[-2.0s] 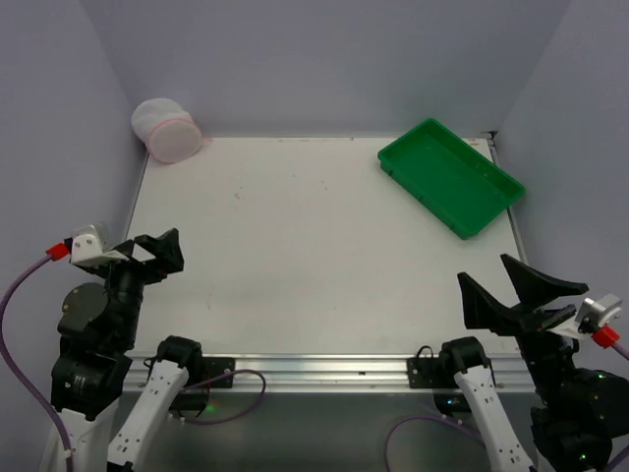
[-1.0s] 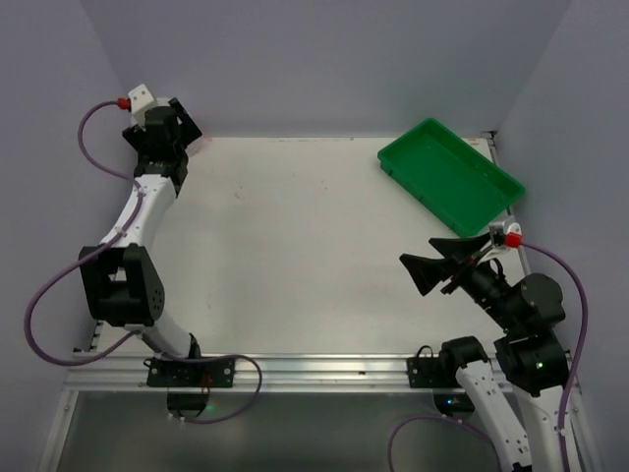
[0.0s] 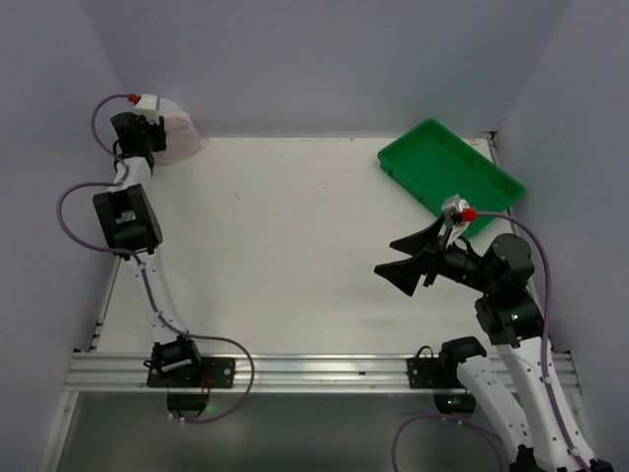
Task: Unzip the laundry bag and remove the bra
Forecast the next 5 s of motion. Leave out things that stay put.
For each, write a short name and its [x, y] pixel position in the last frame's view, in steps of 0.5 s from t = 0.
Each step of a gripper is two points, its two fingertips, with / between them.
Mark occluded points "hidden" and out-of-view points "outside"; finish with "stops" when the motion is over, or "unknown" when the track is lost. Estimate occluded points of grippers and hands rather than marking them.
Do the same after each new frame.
white mesh laundry bag with pink zipper: [171, 132] [201, 147] [323, 217] [321, 259] [320, 259] [318, 257] [315, 249] [314, 246] [321, 244] [320, 244] [319, 237]
robot's left gripper: [156, 133]/[166, 135] [203, 142]/[203, 142] [312, 212]/[312, 212] [311, 259]/[311, 259] [310, 254]/[310, 254] [307, 252]/[307, 252] [274, 235]/[298, 233] [276, 268]/[293, 252] [304, 261]/[304, 261] [289, 244]/[289, 244] [285, 220]/[289, 221]
robot's right gripper: [376, 266]/[390, 243] [381, 271]/[396, 247] [376, 248]/[396, 240] [354, 263]/[369, 262] [345, 266]/[355, 263] [345, 266]/[347, 265] [341, 257]/[341, 257] [323, 256]/[324, 256] [324, 261]/[325, 261] [344, 257]/[345, 257] [344, 262]/[344, 262]

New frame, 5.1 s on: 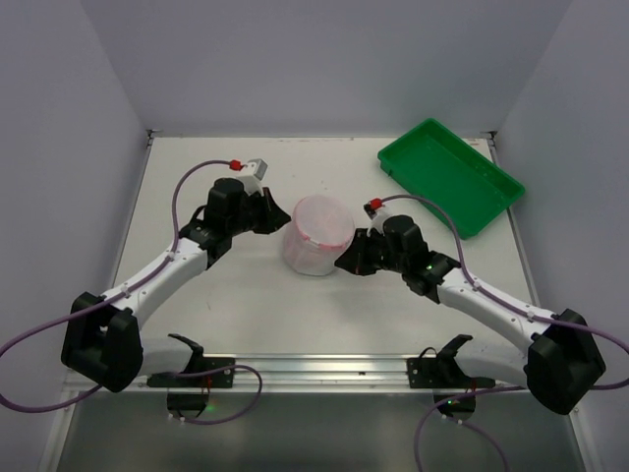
white mesh laundry bag with pink zipper: [318, 235] [316, 237] [317, 237] [316, 237] [314, 236] [315, 236] [318, 238] [314, 241] [315, 241] [314, 240] [305, 238]
robot's left gripper: [290, 218]/[290, 218] [288, 228]/[291, 228] [265, 230]/[290, 224] [281, 243]/[302, 234] [288, 240]/[297, 235] [286, 235]/[286, 235] [282, 215]/[294, 217] [276, 238]/[303, 233] [300, 243]/[300, 243] [285, 229]/[285, 229] [259, 232]/[286, 227]
robot's right gripper: [335, 262]/[338, 261] [334, 255]/[350, 252] [333, 261]/[348, 255] [330, 252]/[343, 246] [335, 247]/[337, 245] [345, 241]/[346, 241] [343, 254]/[343, 254] [306, 264]/[306, 264] [309, 263]/[310, 263] [343, 268]/[344, 268] [301, 259]/[301, 258]

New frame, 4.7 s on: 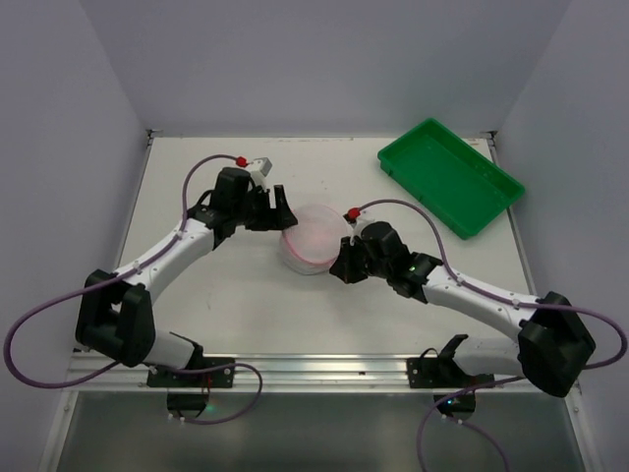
white mesh laundry bag with pink zipper: [313, 240] [299, 236] [302, 236] [301, 235] [289, 241] [282, 250] [282, 250] [287, 248] stops
robot's left gripper: [274, 221]/[296, 221] [259, 248]/[284, 240] [282, 241]/[282, 241] [283, 226]/[283, 226] [258, 233]/[282, 227] [230, 247]/[257, 234] [262, 261]/[272, 252] [265, 254]/[265, 254] [264, 258]/[269, 256] [241, 234]/[269, 229] [251, 226]/[273, 224]
robot's right gripper: [330, 270]/[331, 270] [291, 256]/[291, 256] [298, 262]/[298, 262] [346, 248]/[346, 248] [297, 268]/[297, 268] [287, 259]/[287, 259] [283, 267]/[283, 267] [314, 257]/[314, 256] [336, 251]/[340, 250] [315, 241]/[341, 230] [326, 259]/[351, 249]

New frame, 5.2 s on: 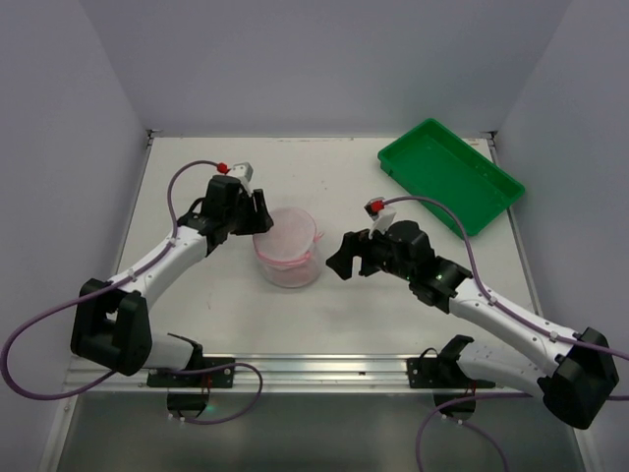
white mesh laundry bag with pink zipper: [288, 247] [290, 247] [291, 241] [304, 249] [316, 265] [316, 264] [316, 264] [309, 265] [303, 266] [299, 266] [295, 268]
pink bra: hidden hidden [289, 248] [295, 244] [297, 245] [299, 244] [297, 245] [291, 254] [287, 260] [285, 261] [280, 261]
robot's left gripper: [255, 223]/[271, 222] [262, 219]/[263, 219] [279, 200]/[279, 200] [343, 212]/[346, 213] [341, 214]/[371, 226] [269, 200]/[295, 202] [286, 214]/[286, 214] [269, 238]/[269, 238] [266, 256]/[266, 256] [266, 260]/[266, 260] [263, 260]/[263, 260]
robot's right gripper: [327, 261]/[352, 251] [327, 262]/[352, 252] [336, 258]/[361, 249] [368, 253]/[396, 248] [384, 252]/[414, 248] [339, 260]/[365, 251] [318, 262]/[341, 254] [279, 254]/[304, 245] [275, 264]/[303, 257] [267, 266]/[294, 256] [273, 269]/[287, 262]

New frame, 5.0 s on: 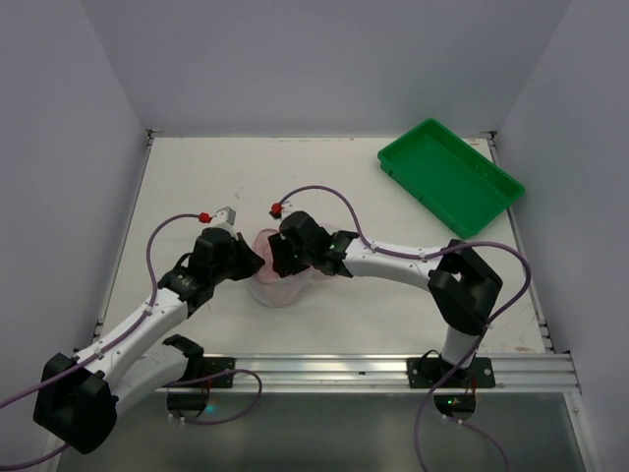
white mesh laundry bag with pink zipper: [295, 268] [300, 268] [315, 266] [319, 275] stops
pink bra: [280, 261] [287, 256] [301, 235] [293, 217] [330, 182] [400, 156] [458, 137] [445, 147] [431, 158] [430, 166] [437, 172]
robot's left gripper: [263, 260]/[263, 260] [262, 256]/[262, 256] [271, 251]/[271, 251] [283, 243]/[283, 243] [277, 243]/[277, 243] [273, 243]/[273, 243] stops
robot's right gripper: [275, 268]/[286, 262] [288, 259]/[288, 259] [303, 234]/[304, 234] [286, 204]/[286, 204] [350, 135]/[350, 135] [439, 90]/[439, 90] [475, 108]/[475, 109] [445, 136]/[445, 137] [427, 147]/[427, 147] [431, 158]/[431, 159] [419, 140]/[436, 159]

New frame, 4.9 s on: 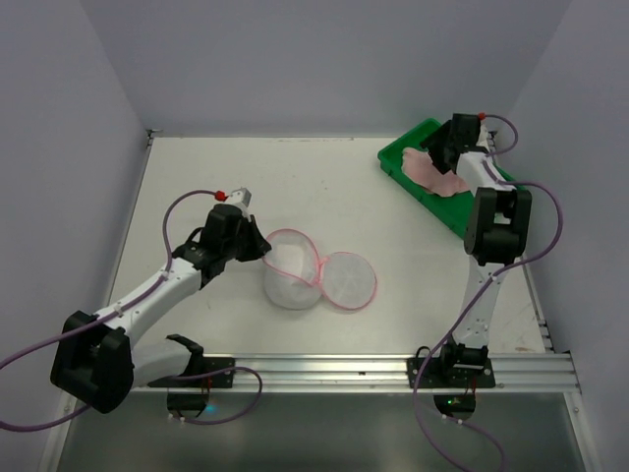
white mesh laundry bag with pink zipper: [317, 273] [317, 275] [314, 276] [310, 277] [309, 279] [310, 280] [309, 280] [302, 270] [294, 255] [285, 239] [288, 239]
white bra: [291, 270] [291, 275] [292, 280] [293, 283] [293, 285] [293, 284] [291, 278] [293, 250] [303, 209] [313, 168] [438, 154]
robot's left gripper: [269, 246]/[269, 246] [267, 246]/[267, 246] [265, 268]/[265, 268] [266, 272]/[266, 272] [267, 273]/[267, 273] [265, 275]/[265, 275] [266, 276]/[266, 276] [271, 270]/[271, 270] [273, 256]/[273, 256] stops
robot's right gripper: [422, 145]/[434, 162] [354, 164]/[377, 168] [286, 267]/[300, 258] [279, 277]/[290, 266] [278, 283]/[290, 271] [278, 290]/[295, 271] [293, 274]/[294, 274] [281, 248]/[282, 247] [277, 215]/[278, 215] [317, 163]/[317, 163] [453, 131]/[454, 131]

